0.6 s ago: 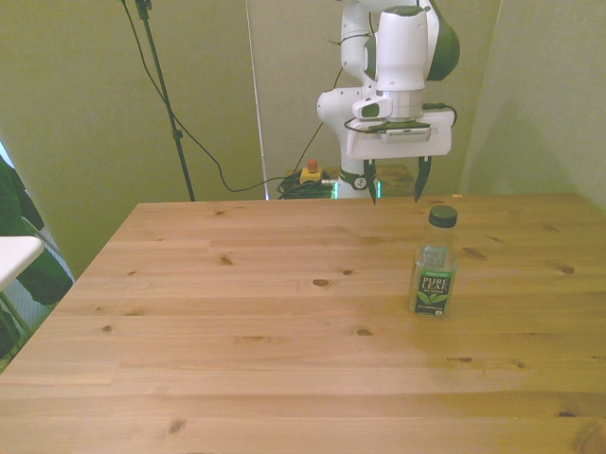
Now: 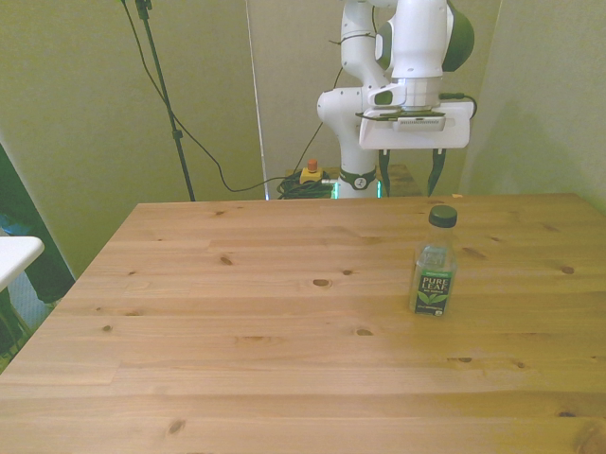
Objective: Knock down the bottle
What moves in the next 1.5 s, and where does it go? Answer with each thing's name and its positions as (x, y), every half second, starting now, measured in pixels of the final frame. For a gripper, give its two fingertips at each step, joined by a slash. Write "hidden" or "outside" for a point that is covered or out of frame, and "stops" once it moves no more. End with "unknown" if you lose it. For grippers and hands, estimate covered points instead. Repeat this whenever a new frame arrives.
robot gripper: (388, 197)/(429, 196) (413, 209)/(438, 209) (434, 217)/(444, 217) (439, 224)/(443, 224)

